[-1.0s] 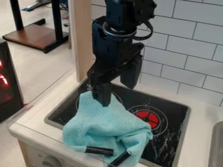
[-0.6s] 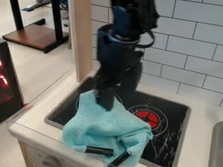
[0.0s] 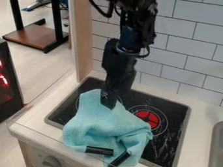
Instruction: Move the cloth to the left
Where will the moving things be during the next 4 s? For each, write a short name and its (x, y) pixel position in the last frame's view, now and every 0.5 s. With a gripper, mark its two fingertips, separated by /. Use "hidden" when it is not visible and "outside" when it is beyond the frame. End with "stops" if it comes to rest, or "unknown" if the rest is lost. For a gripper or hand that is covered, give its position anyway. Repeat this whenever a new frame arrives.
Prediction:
light blue cloth: (107, 128) (110, 131) (113, 133) (118, 120) (123, 106) (101, 99) (84, 106) stops
black robot gripper: (111, 108)/(124, 98) (102, 124)/(116, 111) (107, 131)/(116, 119) (112, 117)/(118, 109) (117, 104)/(120, 100) (94, 97)/(97, 93) (75, 104)/(79, 98) (72, 92)/(81, 81) (71, 85)/(82, 71)

